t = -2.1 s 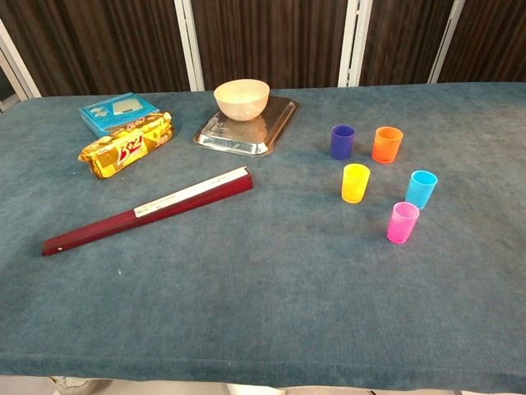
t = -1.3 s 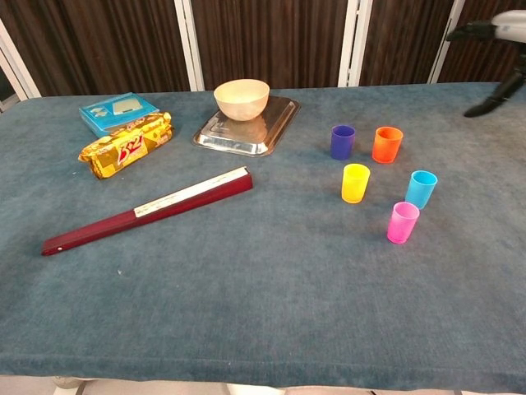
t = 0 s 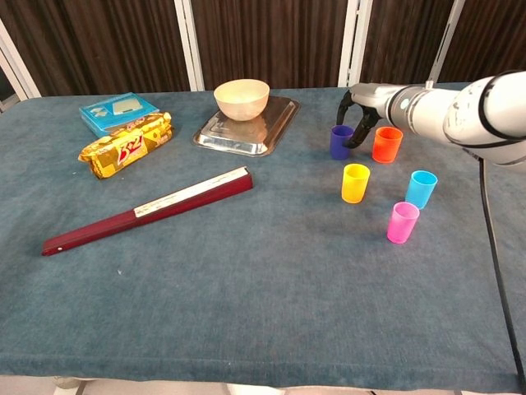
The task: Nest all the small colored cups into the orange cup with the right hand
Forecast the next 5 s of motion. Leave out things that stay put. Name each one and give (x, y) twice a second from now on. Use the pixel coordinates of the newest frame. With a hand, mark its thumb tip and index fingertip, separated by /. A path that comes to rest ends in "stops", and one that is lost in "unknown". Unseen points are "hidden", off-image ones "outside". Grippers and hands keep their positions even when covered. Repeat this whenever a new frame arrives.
dark blue cup: (341, 142) (343, 142) (364, 115) (397, 101) (394, 119) (387, 143) stops
yellow cup: (355, 184) (355, 184) (355, 184) (355, 184) (355, 184) (355, 184) (355, 184) (355, 184) (355, 184) (357, 167) (369, 122)
robot hand: (345, 145)/(339, 126) (344, 144)/(340, 127) (366, 117)/(361, 98) (399, 103)/(393, 83) (396, 120)/(389, 100) (388, 123)/(376, 82) (374, 162)/(349, 124) (366, 183)/(344, 156) (361, 188)/(345, 166) (358, 174)/(347, 153) (369, 129)/(363, 107)

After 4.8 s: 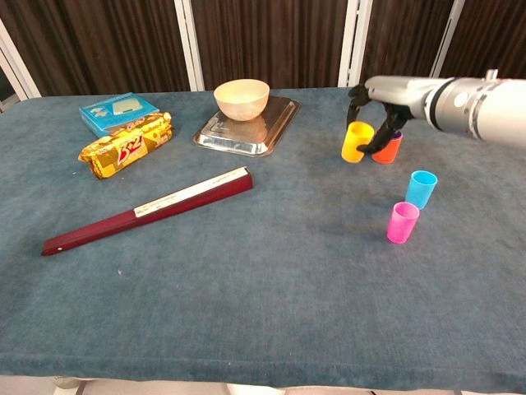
yellow cup: (358, 142) (387, 94) (388, 108) (391, 118) (387, 142) stops
light blue cup: (421, 189) (421, 189) (421, 189) (421, 189) (421, 189) (421, 189) (421, 189) (420, 189) (418, 178) (415, 129) (402, 95)
robot hand: (358, 148)/(349, 128) (385, 100)/(383, 77) (387, 114)/(383, 92) (391, 125)/(384, 104) (390, 125)/(377, 89) (421, 161)/(395, 125) (436, 188)/(405, 157) (428, 195)/(406, 173) (421, 184)/(407, 167) (416, 134)/(407, 115) (401, 99)/(400, 76)

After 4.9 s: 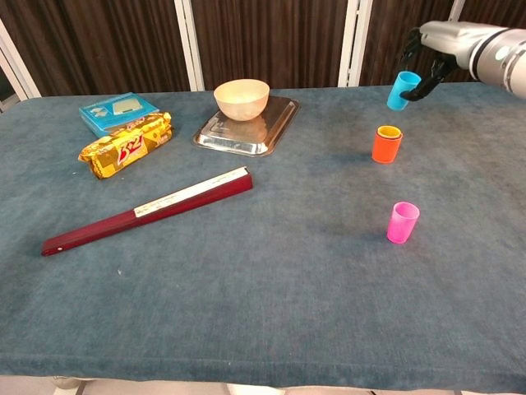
light blue cup: (404, 91) (397, 111) (387, 142) stops
pink cup: (403, 222) (403, 222) (403, 222) (403, 222) (403, 222) (403, 222) (401, 221) (392, 157) (399, 91) (398, 110) (389, 135)
robot hand: (402, 95)/(401, 72) (396, 116)/(394, 94) (399, 128)/(389, 88) (427, 195)/(381, 142) (422, 230)/(388, 196) (410, 230)/(385, 207) (404, 230)/(390, 213) (394, 165)/(383, 148) (397, 97)/(397, 72) (396, 117)/(394, 96) (397, 127)/(387, 96)

